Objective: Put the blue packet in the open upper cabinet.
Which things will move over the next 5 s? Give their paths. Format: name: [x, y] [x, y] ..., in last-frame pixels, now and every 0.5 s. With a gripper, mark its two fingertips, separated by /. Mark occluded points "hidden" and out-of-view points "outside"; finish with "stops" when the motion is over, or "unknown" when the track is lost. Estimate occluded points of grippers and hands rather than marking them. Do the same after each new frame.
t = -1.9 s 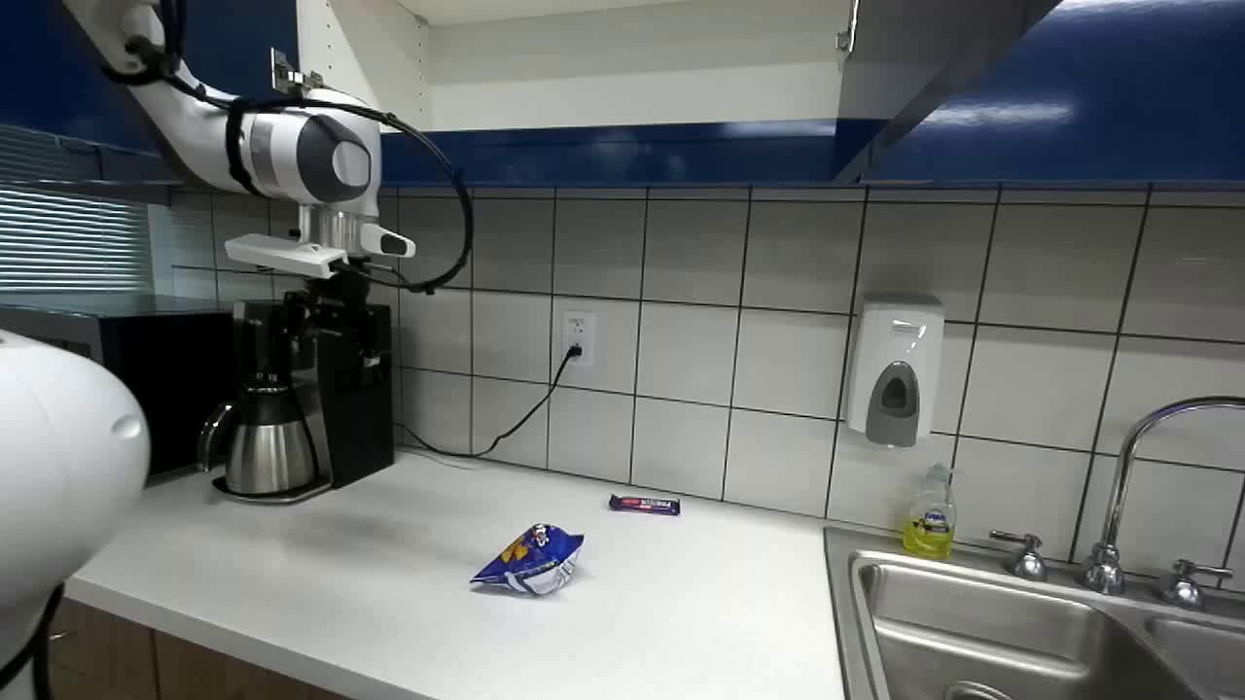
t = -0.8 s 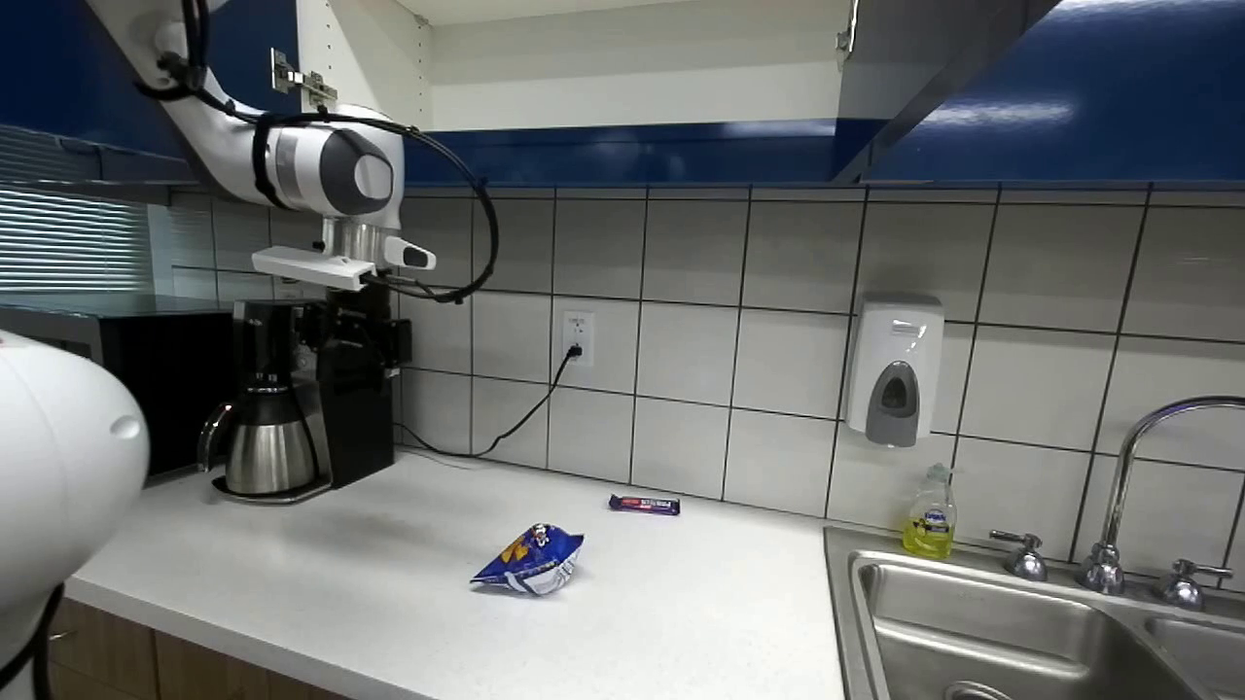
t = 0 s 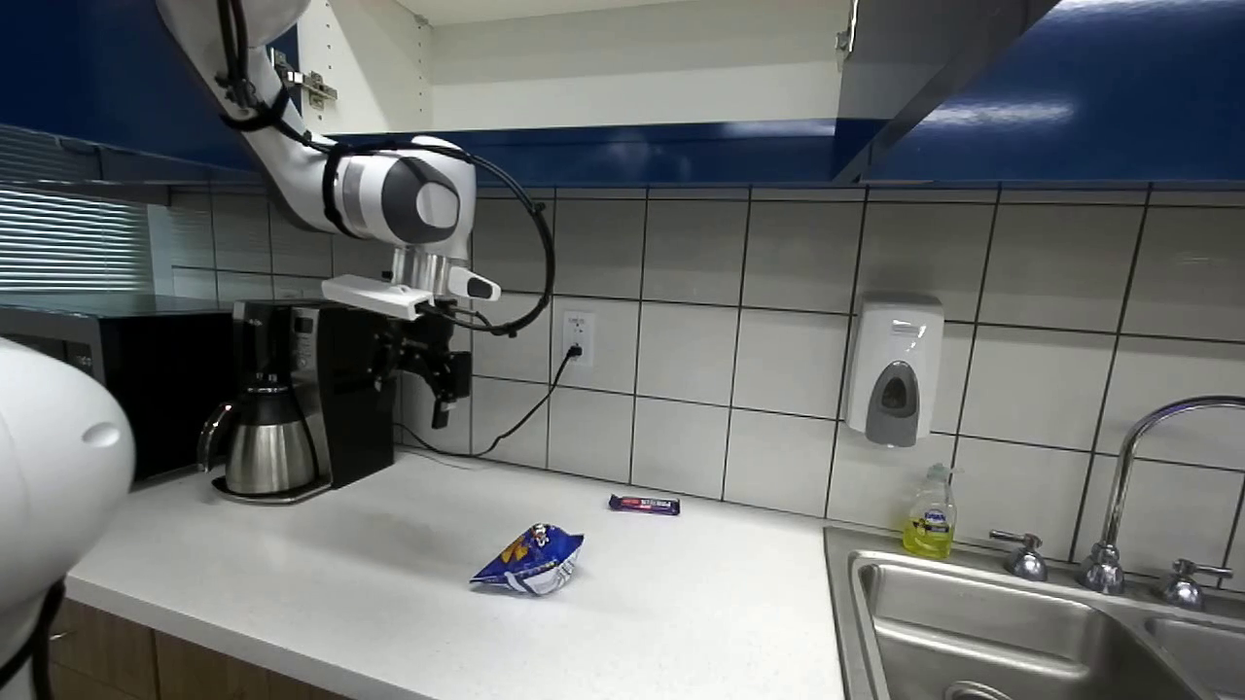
gripper: [439, 426]/[387, 411] [485, 448]/[437, 429] [505, 475]/[460, 456] [518, 493]/[476, 473] [528, 519]/[488, 499] [538, 531]/[498, 514] [540, 539]/[500, 523] [540, 544]/[501, 529] [541, 546]/[502, 531] [533, 550]/[511, 541] [523, 541]/[523, 541]

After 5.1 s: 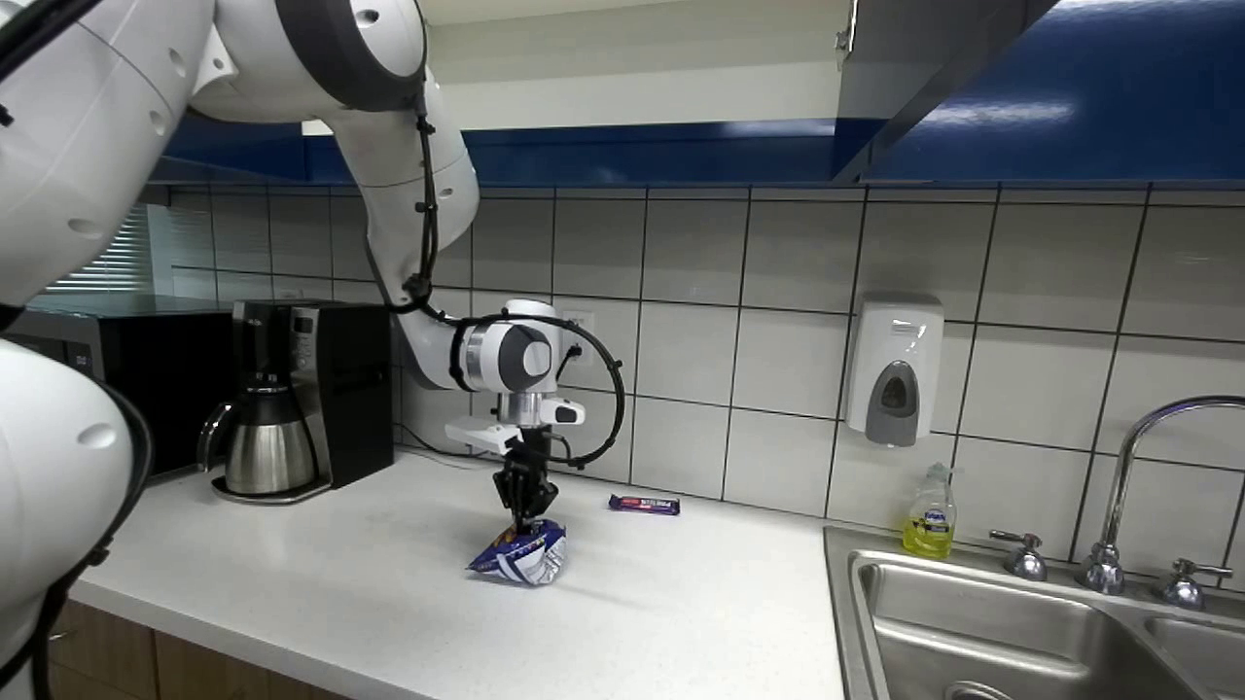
blue snack packet: [523, 552] [520, 542] [503, 524] [477, 510] [451, 500] [429, 443] [418, 360] [413, 263] [407, 181] [412, 121] [420, 79]
gripper: [523, 540]/[523, 540] [522, 531]/[522, 531] [506, 499]/[506, 499] [478, 492]/[477, 492] [452, 487]/[451, 487] [429, 438]/[428, 438] [413, 351]/[412, 350] [405, 247]/[405, 247] [396, 166]/[396, 166] [401, 106]/[401, 106] [405, 59]/[405, 59]

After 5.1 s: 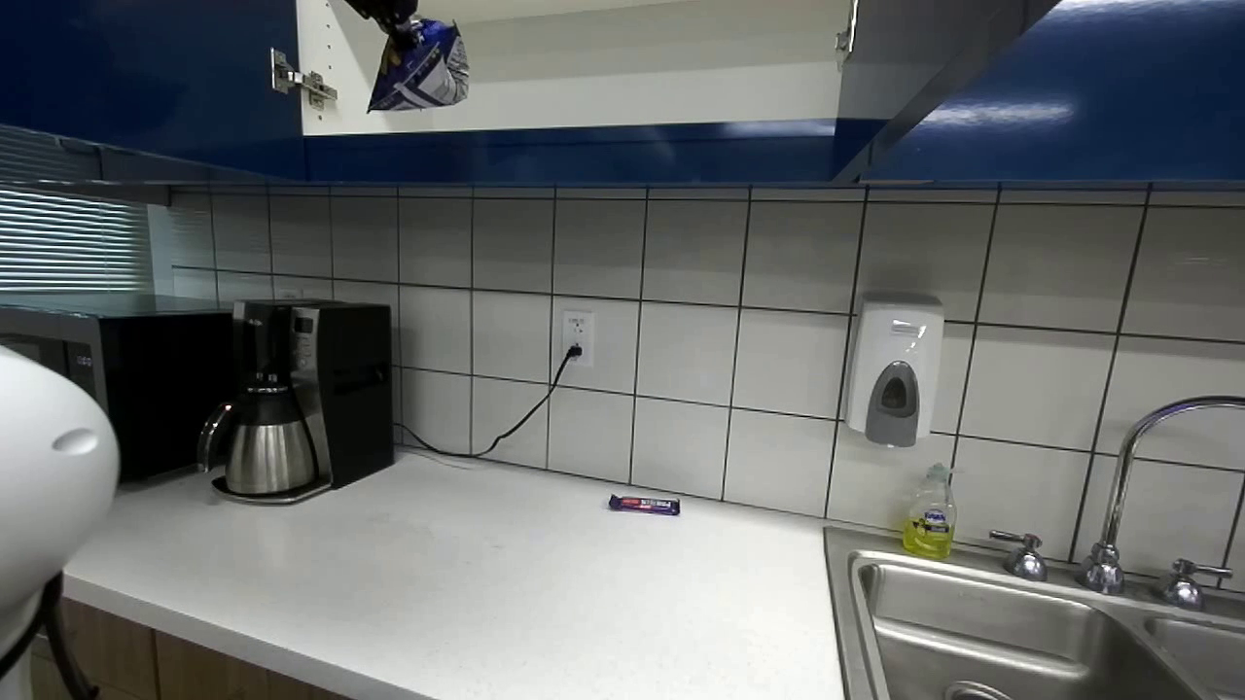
blue snack packet: [422, 68] [447, 61] [473, 67] [501, 84] [527, 103] [540, 116] [545, 123] stops
gripper: [411, 53]/[411, 53] [437, 43]/[437, 43] [464, 51]/[464, 51] [495, 69]/[494, 69] [521, 93]/[520, 93] [533, 107]/[532, 107] [544, 110]/[528, 107] [552, 101]/[516, 93] [550, 85]/[511, 77] [541, 68]/[500, 63] [517, 57]/[470, 59]

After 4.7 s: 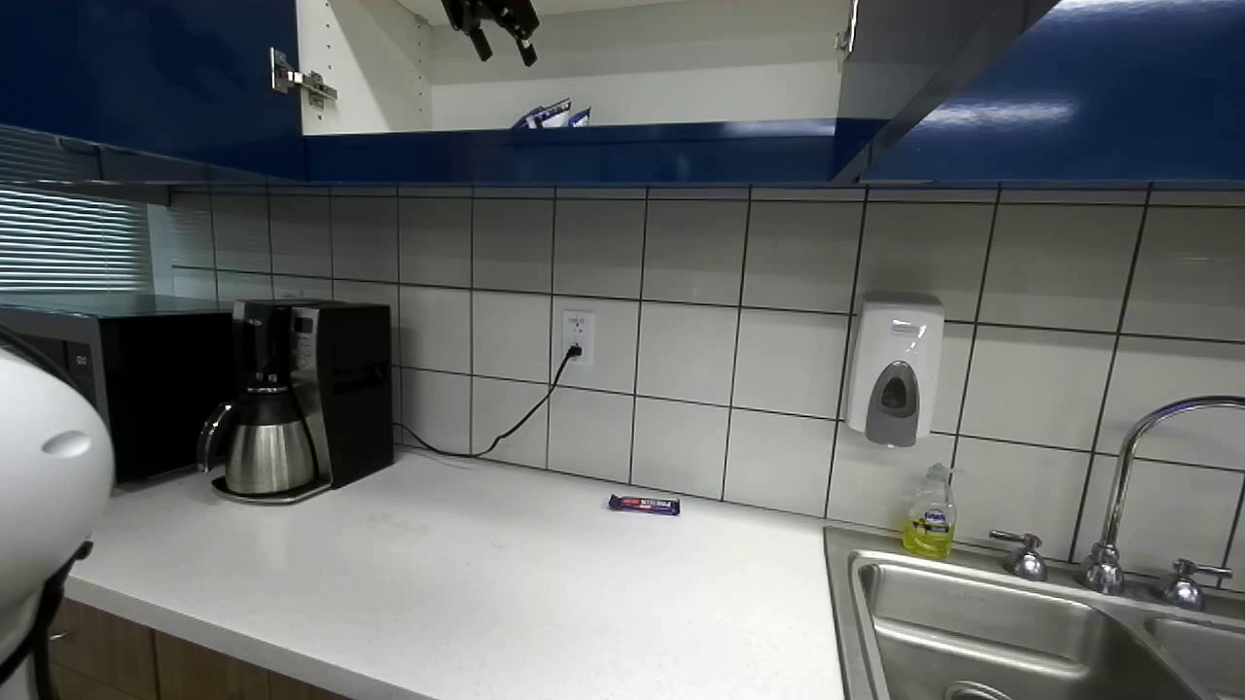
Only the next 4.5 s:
gripper: [533, 62]/[490, 59] [500, 57]/[448, 61] [473, 73]/[410, 77] [453, 124]/[386, 122] [449, 190]/[382, 183] [445, 256]/[377, 248] [435, 318]/[367, 308] [438, 370]/[372, 358] [448, 399]/[384, 388] [454, 418]/[392, 407]

